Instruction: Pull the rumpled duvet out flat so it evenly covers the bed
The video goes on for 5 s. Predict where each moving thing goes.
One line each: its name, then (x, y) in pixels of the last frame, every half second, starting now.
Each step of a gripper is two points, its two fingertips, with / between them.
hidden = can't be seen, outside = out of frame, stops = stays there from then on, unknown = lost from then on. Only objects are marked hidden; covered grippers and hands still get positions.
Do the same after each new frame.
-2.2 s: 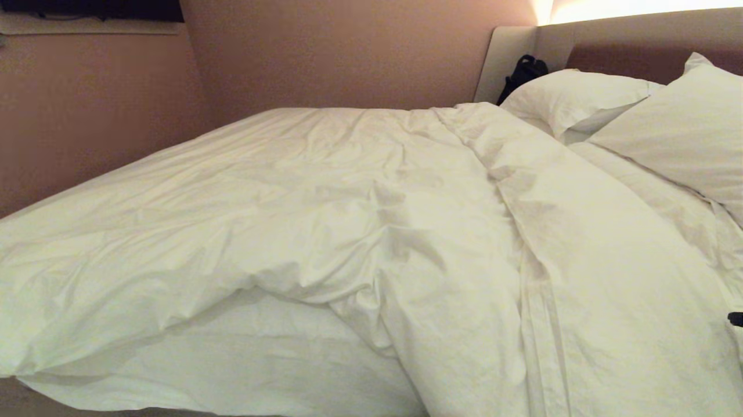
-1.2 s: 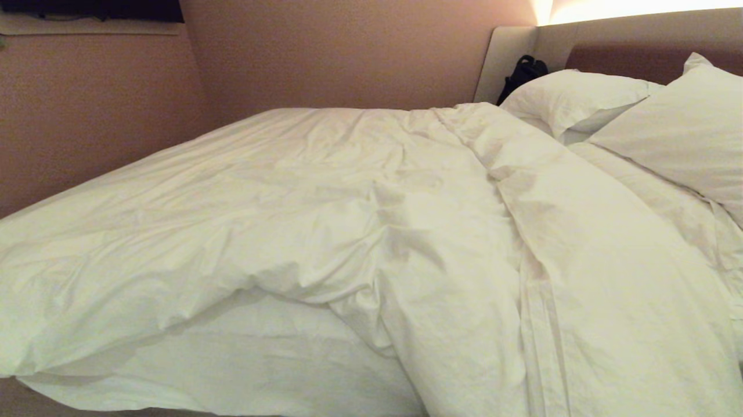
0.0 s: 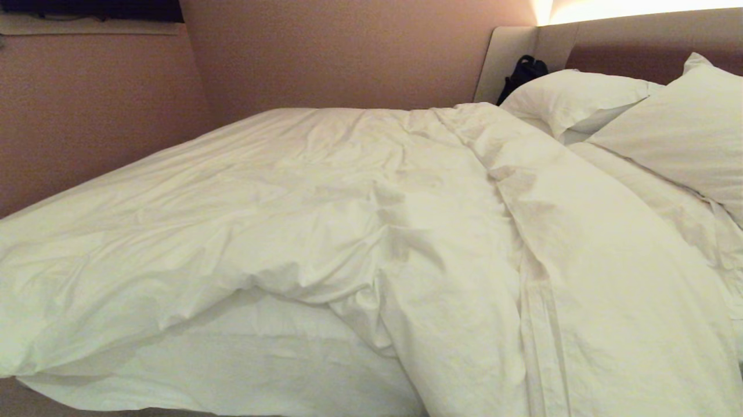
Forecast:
white duvet: (385, 243) (385, 243) (385, 243) (385, 243) (385, 243) (385, 243) (385, 243) (386, 243) (388, 243) (393, 242) (401, 240)
robot's right gripper: outside outside outside outside (728, 332)/(735, 330) (718, 333)/(725, 332) (695, 341)/(701, 336) (693, 341)/(696, 338) (709, 337)/(709, 337) outside outside

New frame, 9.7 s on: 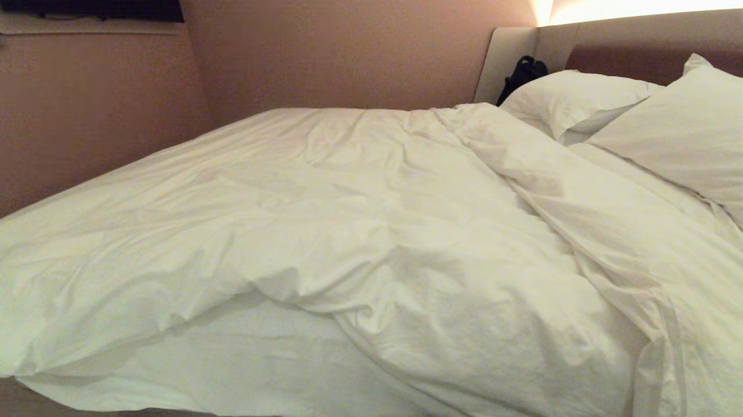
robot's right gripper: outside outside (681, 189)/(681, 190) (622, 167)/(622, 167) (610, 192)/(611, 192) (628, 213)/(629, 213) (544, 229)/(545, 229) (447, 252)/(448, 251) (395, 259)/(396, 259) (360, 277)/(360, 276) (319, 310)/(357, 288)

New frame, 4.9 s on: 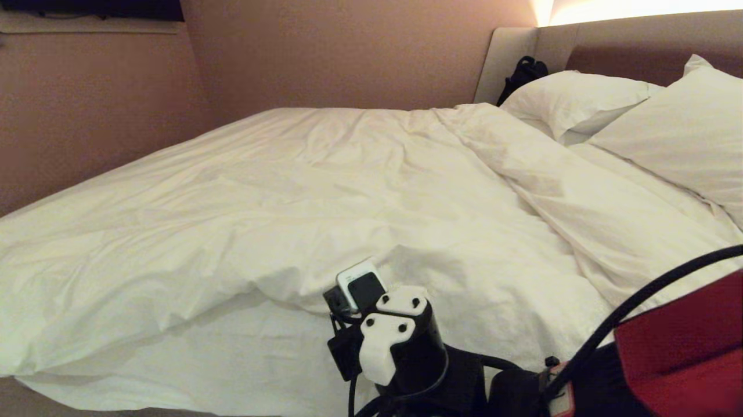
robot's right gripper: (323, 307)/(358, 288) (306, 322)/(353, 290) (315, 323)/(361, 288) (327, 308)/(373, 275) (335, 305)/(377, 271) (330, 298)/(369, 265) (343, 286)/(378, 257) (355, 275)/(388, 249) (371, 260)/(378, 255) (378, 229)/(380, 228) (397, 228)/(399, 227)

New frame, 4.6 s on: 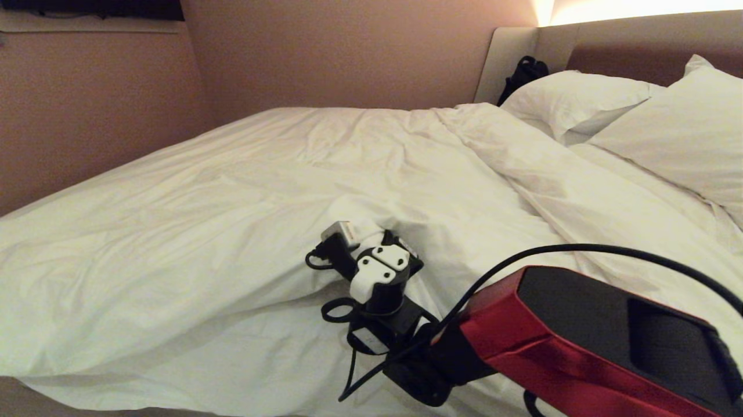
white duvet: (395, 239) (392, 244) (387, 249) (379, 261) (376, 268) stops
robot's right gripper: (382, 222)/(384, 221) (398, 235)/(399, 234) (369, 271)/(371, 270) (372, 323)/(373, 321) (382, 353)/(383, 351) (371, 369)/(371, 368) (369, 395)/(370, 393) (374, 398)/(375, 396) (376, 399)/(377, 398) (354, 400)/(372, 371) (334, 390)/(364, 344)

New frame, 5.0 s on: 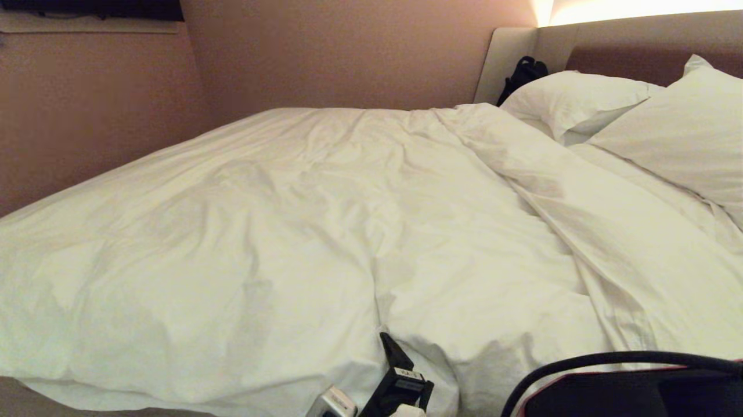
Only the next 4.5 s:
white duvet: (374, 272) (374, 272) (374, 272) (374, 272) (374, 272) (374, 272) (374, 272) (375, 269) (375, 256) (376, 241)
robot's right gripper: (334, 390)/(364, 344) (299, 390)/(349, 322) outside/(368, 378) outside (436, 348)/(479, 320) (505, 352)/(519, 350) (529, 326)/(529, 326) (546, 302)/(546, 302) (545, 307)/(545, 307) (538, 323)/(539, 323)

